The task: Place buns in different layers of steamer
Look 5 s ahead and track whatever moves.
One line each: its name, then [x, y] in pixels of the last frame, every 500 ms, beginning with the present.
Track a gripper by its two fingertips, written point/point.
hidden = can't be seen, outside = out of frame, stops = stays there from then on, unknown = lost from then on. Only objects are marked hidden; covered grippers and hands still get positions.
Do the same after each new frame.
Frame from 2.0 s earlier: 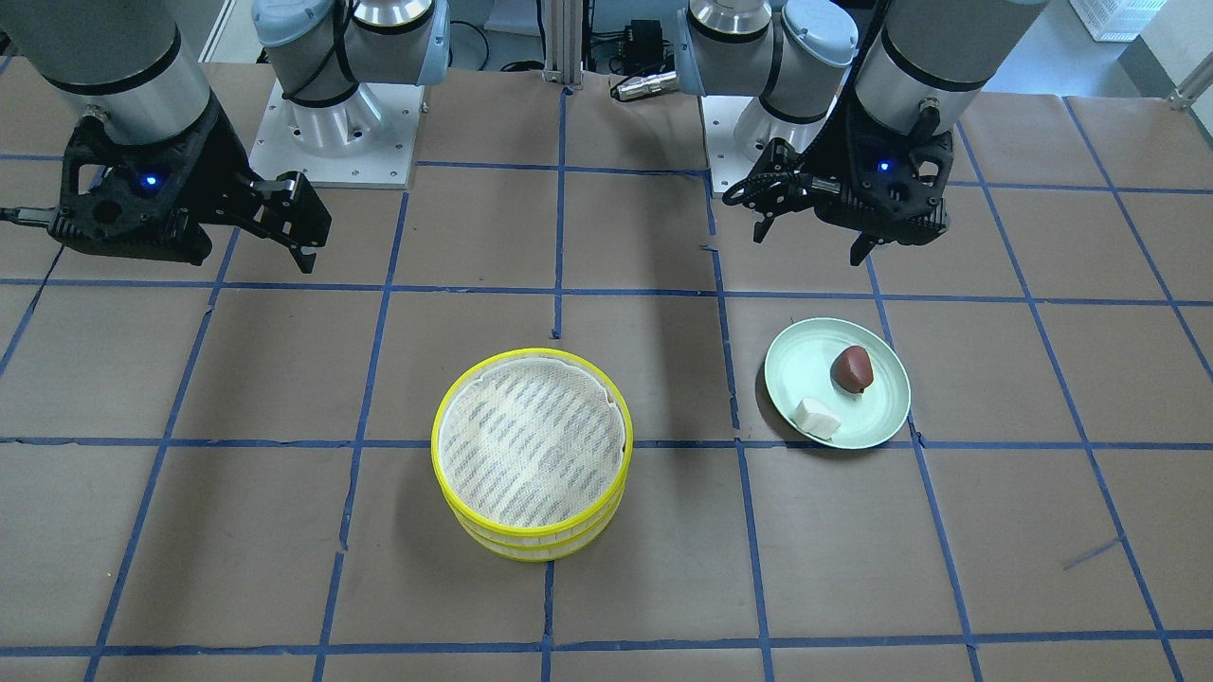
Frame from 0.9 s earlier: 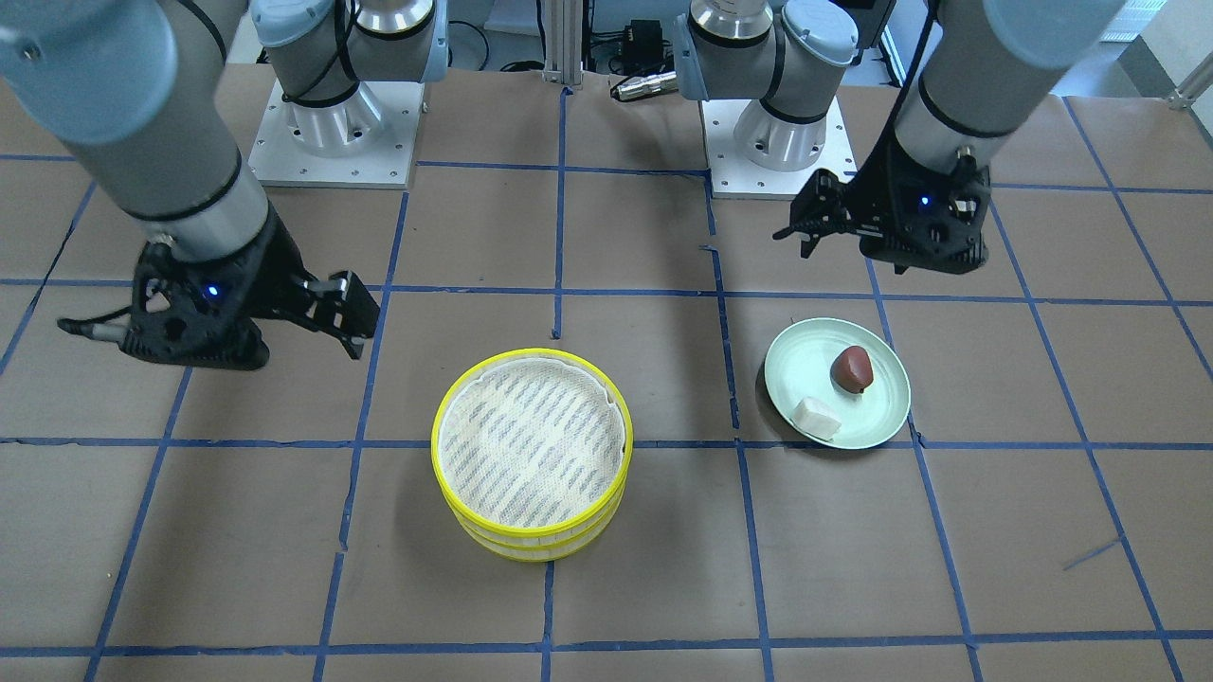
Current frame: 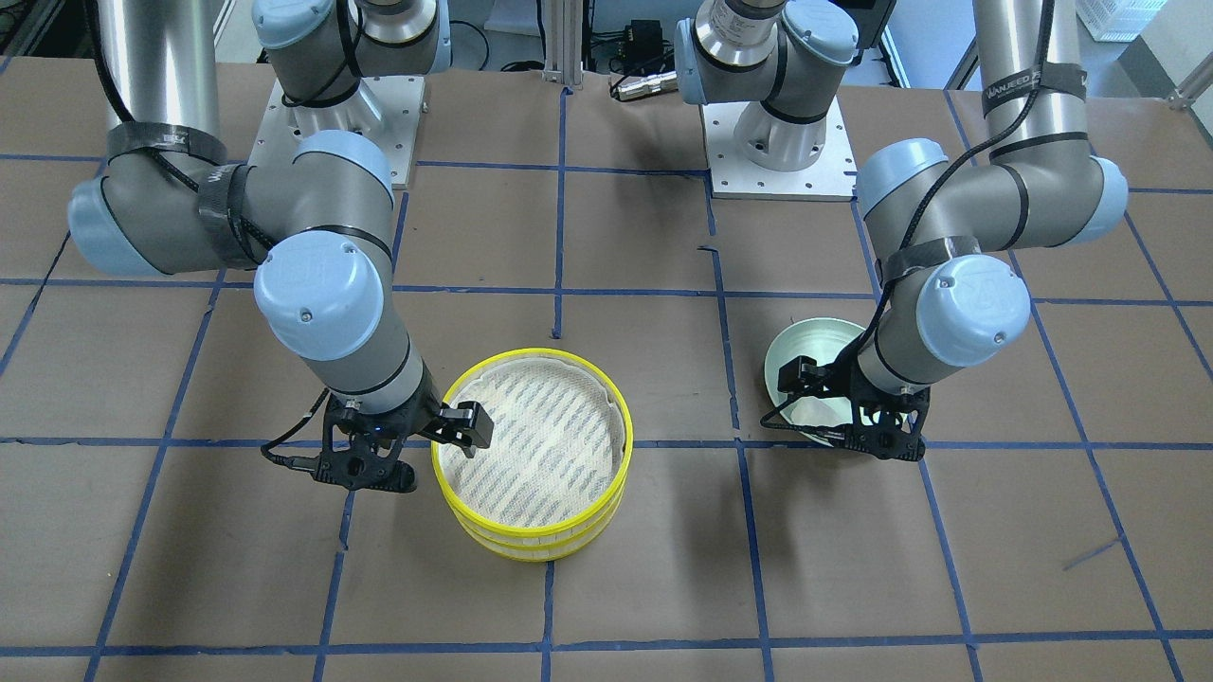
yellow-rimmed steamer tray: [533, 445] [533, 445] [529, 442] [517, 431] [462, 421] [387, 420] [312, 419] [291, 419] [292, 419] [352, 458] [413, 496]
white bun: [817, 417] hidden hidden hidden hidden hidden [625, 443] [592, 445] [546, 447] [549, 441] [552, 436]
robot's left gripper: [864, 405]/[795, 393] [849, 407]/[783, 396] [847, 421]/[785, 410] [840, 424]/[810, 420] [842, 426]/[832, 425] [756, 418]/[749, 418] [642, 453]/[636, 454] [608, 462]/[577, 467] [628, 455]/[564, 465] [662, 459]/[592, 462] [781, 425]/[706, 417]
robot's right gripper: [466, 448]/[390, 439] [471, 447]/[401, 438] [450, 444]/[432, 442] [431, 424]/[424, 424] [363, 406]/[355, 405] [219, 412]/[210, 413] [180, 423]/[170, 424] [181, 424]/[171, 424] [183, 423]/[173, 424] [206, 430]/[197, 430] [314, 468]/[305, 466]

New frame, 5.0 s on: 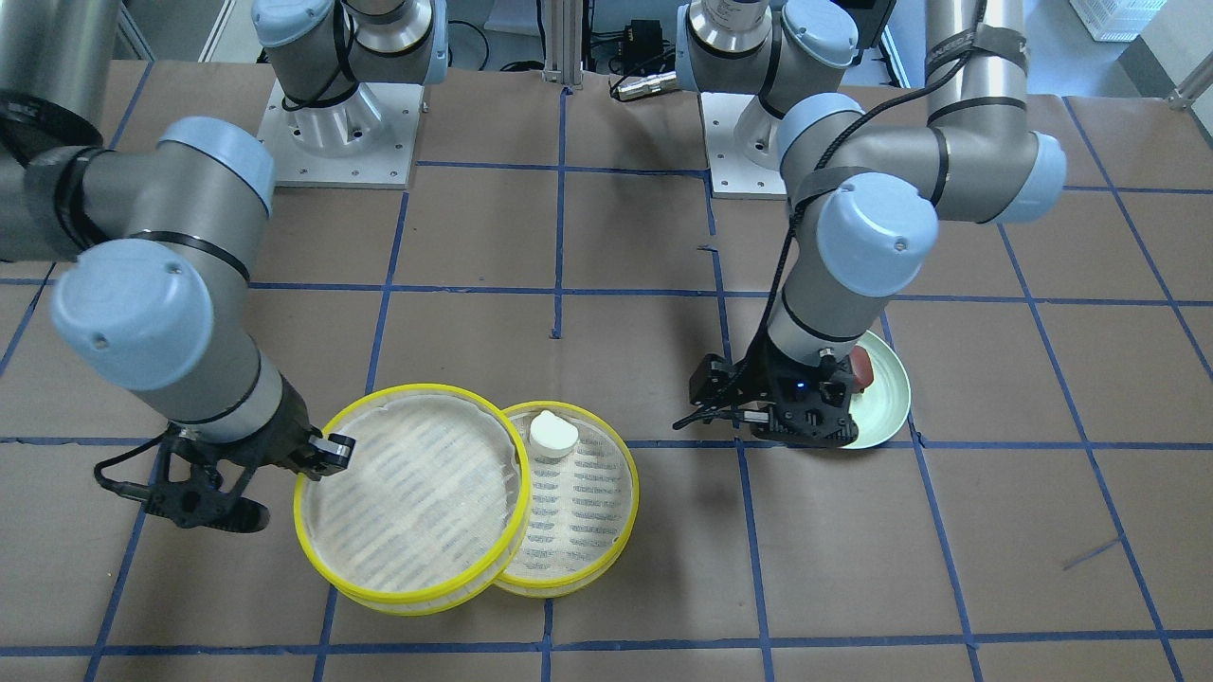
yellow-rimmed steamer tray: [413, 496] [487, 503] [523, 500] [531, 490] [538, 480] [546, 469] [553, 457] stops
brown bun: [853, 368] [853, 368] [853, 368] [853, 368] [853, 368] [821, 379] [775, 396] [691, 417] [608, 437] [582, 455] [579, 471]
robot's left gripper: [781, 425]/[706, 417] [889, 372]/[822, 361] [898, 364]/[834, 354] [883, 368]/[826, 359] [862, 366]/[837, 362] [867, 379]/[860, 378] [790, 389]/[784, 389] [685, 397]/[679, 397] [590, 428]/[584, 429] [612, 440]/[549, 442] [655, 441]/[575, 437]
robot's right gripper: [314, 468]/[305, 466] [405, 471]/[397, 468] [441, 463]/[434, 460] [451, 454]/[444, 452] [451, 442]/[444, 440] [459, 432]/[452, 429] [472, 422]/[457, 417] [453, 423]/[380, 404] [337, 341]/[242, 325] [287, 273]/[184, 262] [286, 268]/[182, 259]

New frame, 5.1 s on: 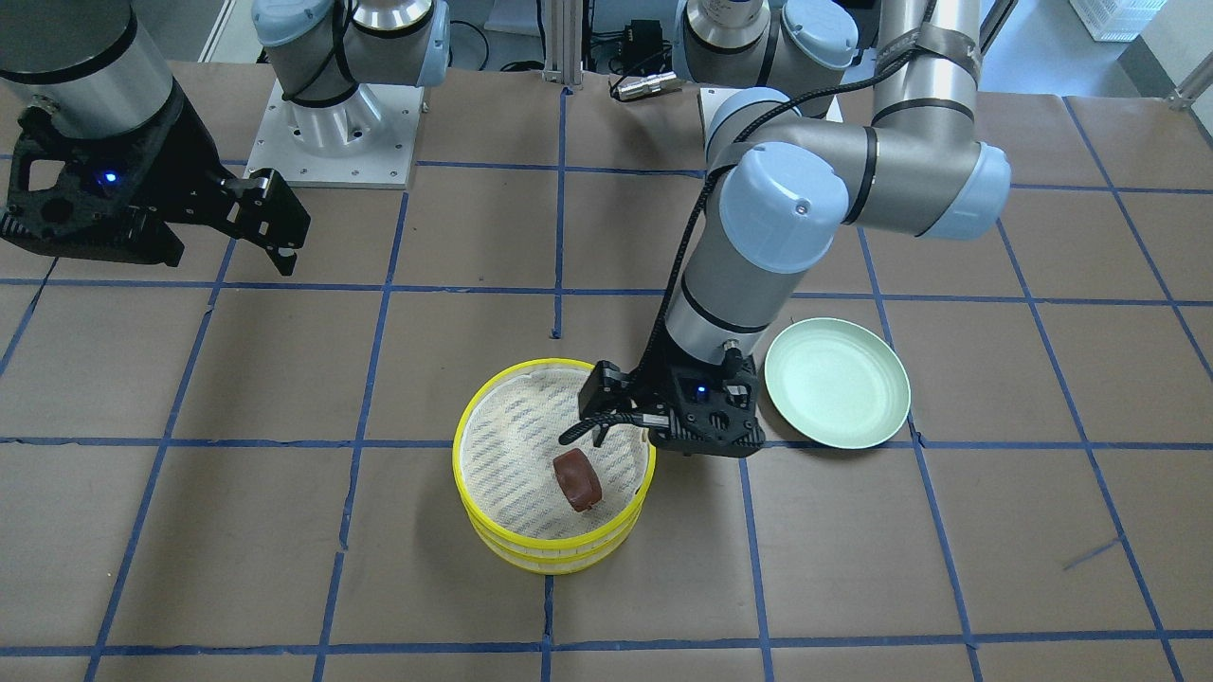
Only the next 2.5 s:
robot's left gripper: [691, 446]/[610, 438] [844, 378]/[762, 369] [908, 263]/[822, 260] [916, 253]/[829, 246] [910, 253]/[824, 245] [903, 259]/[816, 250]

